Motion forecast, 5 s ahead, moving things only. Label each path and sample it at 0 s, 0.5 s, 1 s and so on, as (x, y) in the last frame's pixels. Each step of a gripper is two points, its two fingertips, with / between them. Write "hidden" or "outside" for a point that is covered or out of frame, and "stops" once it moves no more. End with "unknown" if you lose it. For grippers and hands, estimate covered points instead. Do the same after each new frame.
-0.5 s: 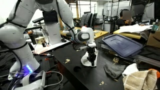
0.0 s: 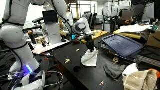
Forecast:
white cloth: (90, 58) (90, 58) (90, 58) (90, 58) (90, 58) (90, 58) (88, 55) (84, 51) stops
gripper: (92, 52)/(94, 51) (87, 49)/(88, 46) (89, 52)/(89, 49) (89, 53)/(88, 50) (89, 56)/(88, 53) (90, 55)/(89, 55) (86, 50)/(86, 49) (77, 44)/(77, 44) (77, 44)/(76, 42) (83, 47)/(82, 46) (78, 50)/(78, 50)

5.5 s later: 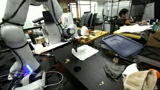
white cloth: (84, 52) (82, 52) (76, 50) (70, 51) (67, 51) (66, 51) stops
gripper: (77, 52)/(77, 52) (74, 51)/(74, 51) (69, 50)/(69, 50) (62, 51)/(62, 51) (58, 52)/(58, 52) (62, 49)/(62, 49) (72, 45)/(72, 42) (84, 44)/(84, 40) (93, 48)/(93, 44) (92, 45)/(92, 42) (92, 40)/(90, 39)

